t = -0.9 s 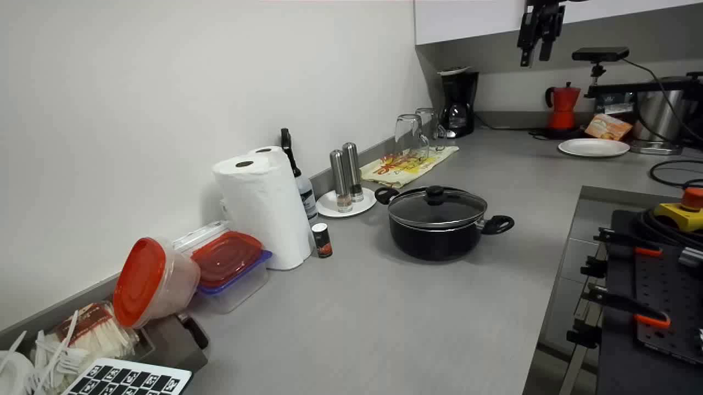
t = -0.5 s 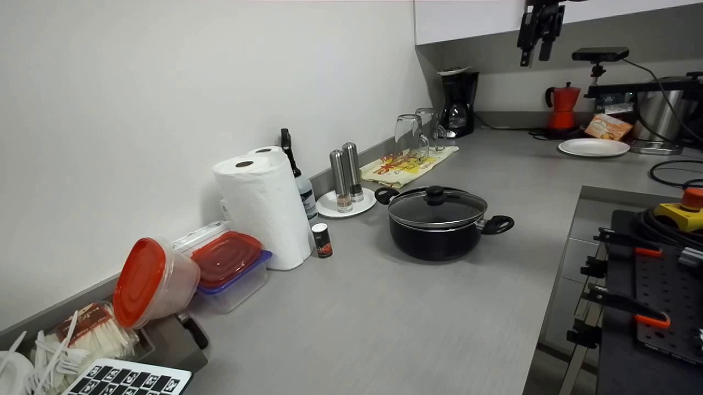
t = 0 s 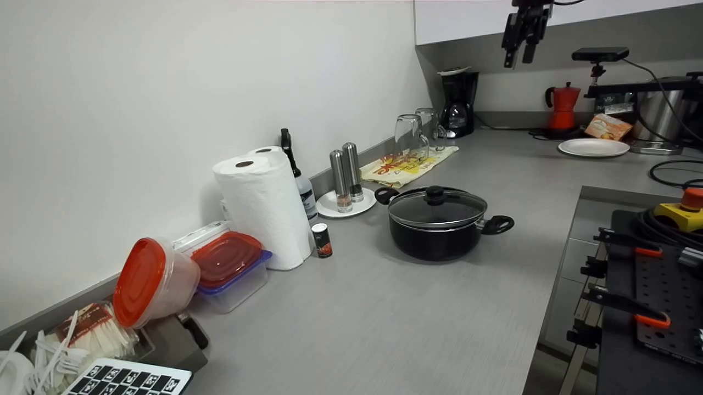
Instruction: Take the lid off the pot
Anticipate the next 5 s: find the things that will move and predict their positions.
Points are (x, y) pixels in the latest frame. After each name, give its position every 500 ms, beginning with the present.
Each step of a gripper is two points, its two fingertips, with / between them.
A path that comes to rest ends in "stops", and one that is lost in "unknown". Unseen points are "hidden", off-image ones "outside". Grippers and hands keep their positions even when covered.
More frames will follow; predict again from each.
glass pot lid with black knob: (437, 206) (437, 206) (437, 206) (437, 206) (437, 206) (437, 206) (437, 206) (437, 206) (438, 206) (435, 201) (425, 194)
gripper: (525, 63)/(508, 70) (473, 90)/(453, 92) (457, 121)/(436, 126) (450, 144)/(428, 151) (447, 160)/(424, 168) (443, 170)/(419, 180) (445, 181)/(422, 192) (447, 184)/(424, 196) (442, 191)/(430, 197) (441, 189)/(430, 196) (429, 170)/(417, 176)

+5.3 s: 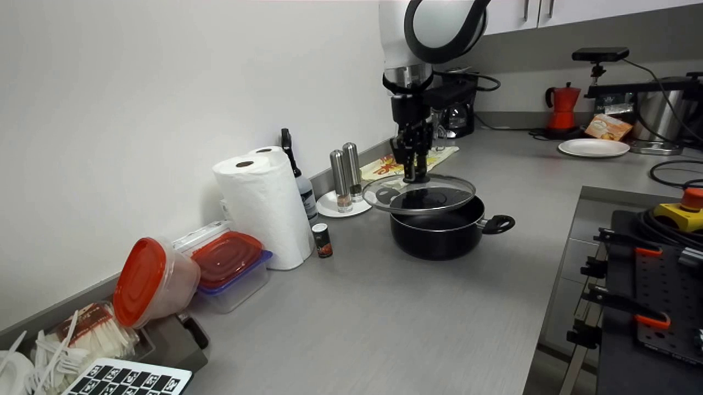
glass pot lid with black knob: (418, 192) (408, 227) (397, 261) (379, 297) (366, 319) (362, 329) (358, 337) stops
gripper: (421, 172)/(411, 179) (412, 203)/(405, 216) (397, 232)/(393, 250) (372, 263)/(369, 285) (361, 295)/(354, 318) (358, 304)/(348, 327) (360, 308)/(347, 329) (363, 310)/(348, 329) stops

